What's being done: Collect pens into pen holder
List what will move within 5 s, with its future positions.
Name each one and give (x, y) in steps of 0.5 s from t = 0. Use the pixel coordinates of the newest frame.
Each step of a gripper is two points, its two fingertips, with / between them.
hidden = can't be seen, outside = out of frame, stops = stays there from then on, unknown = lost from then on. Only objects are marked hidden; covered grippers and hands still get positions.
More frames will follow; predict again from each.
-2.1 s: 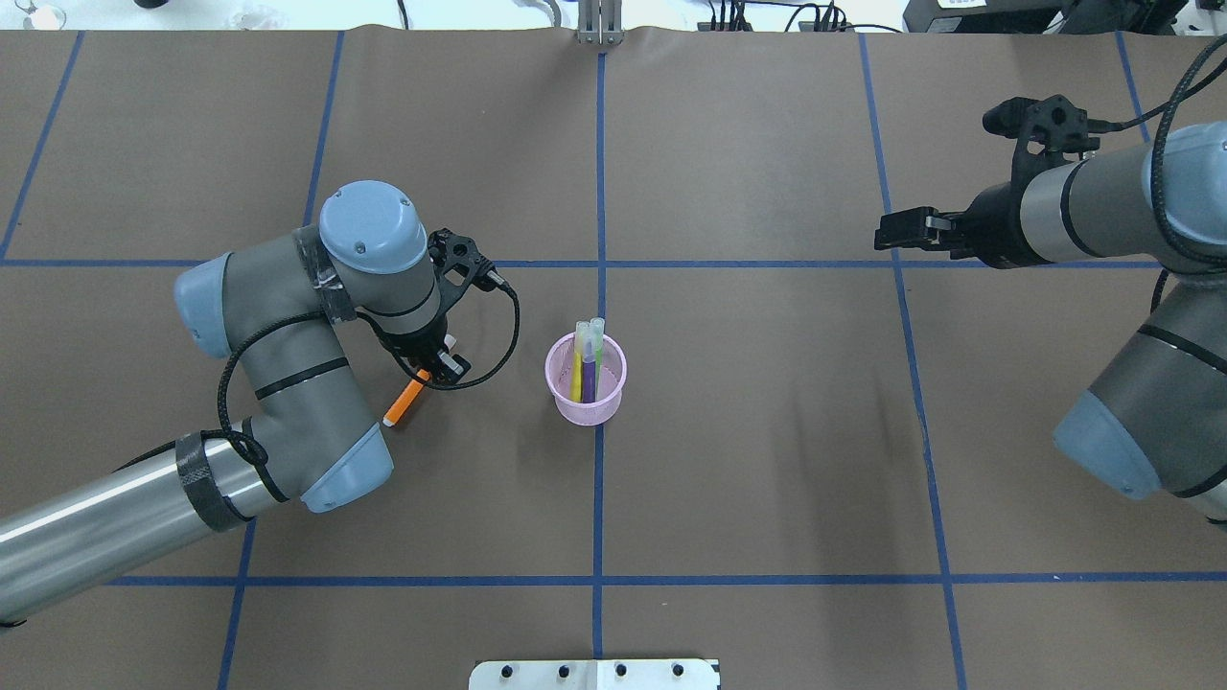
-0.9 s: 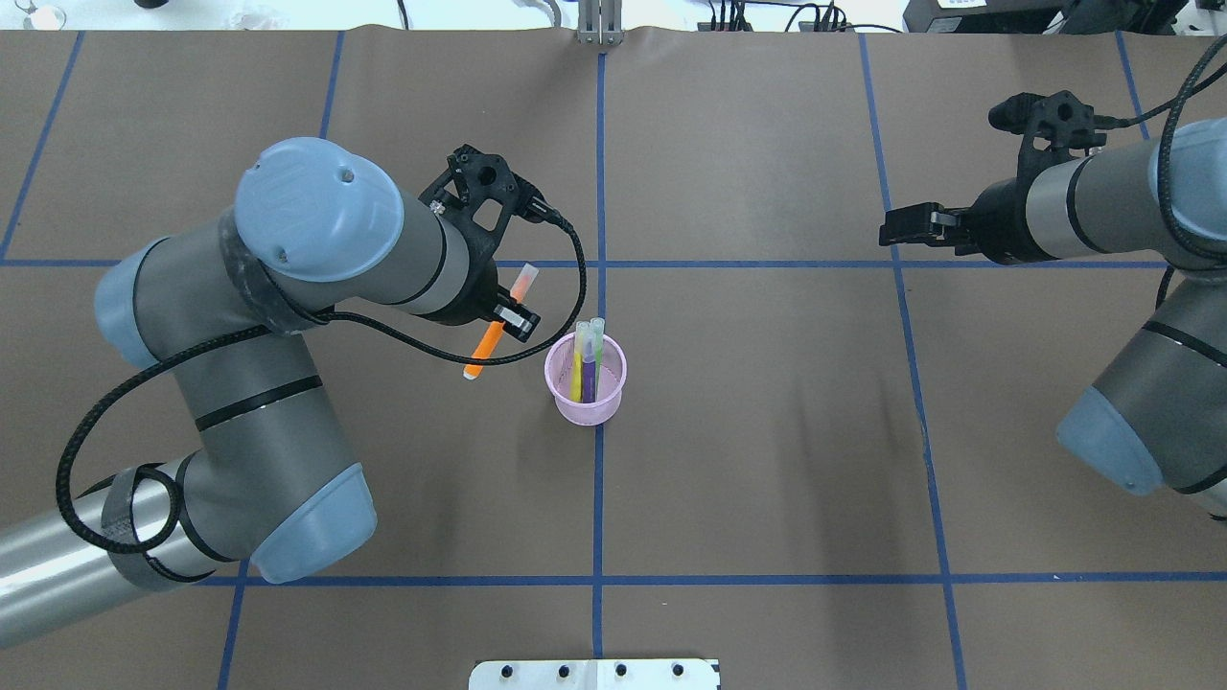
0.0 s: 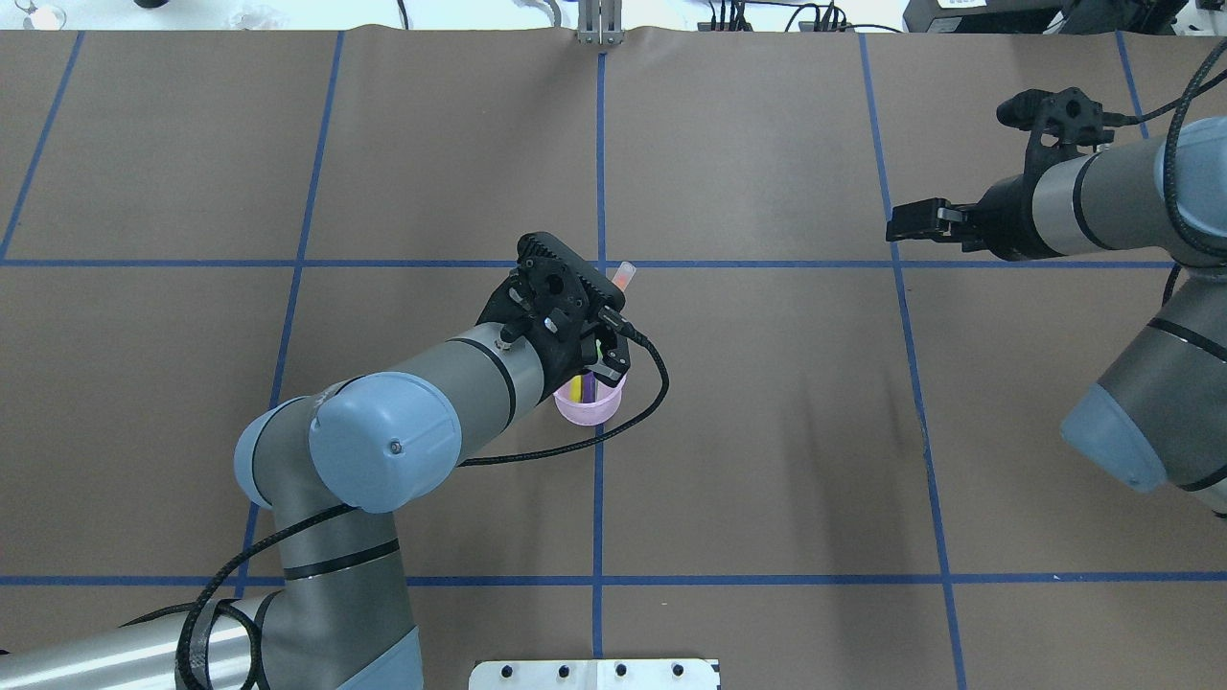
orange highlighter pen: (600, 316) (598, 323) (596, 332) (597, 341) (606, 373) stops
robot's left gripper: (605, 298)/(617, 307) (602, 306)/(613, 316) (600, 314)/(610, 325) (599, 315)/(610, 327) (575, 294)/(629, 349) (481, 276)/(541, 334) (269, 242)/(333, 291) (103, 224)/(177, 256) outside/(33, 210) outside outside
robot's right gripper: (891, 233)/(961, 242) (891, 234)/(962, 244) (891, 234)/(961, 243) (889, 233)/(959, 243) (888, 232)/(958, 241) (928, 219)/(1001, 229) (1031, 201)/(1106, 209) (1178, 214)/outside outside outside outside

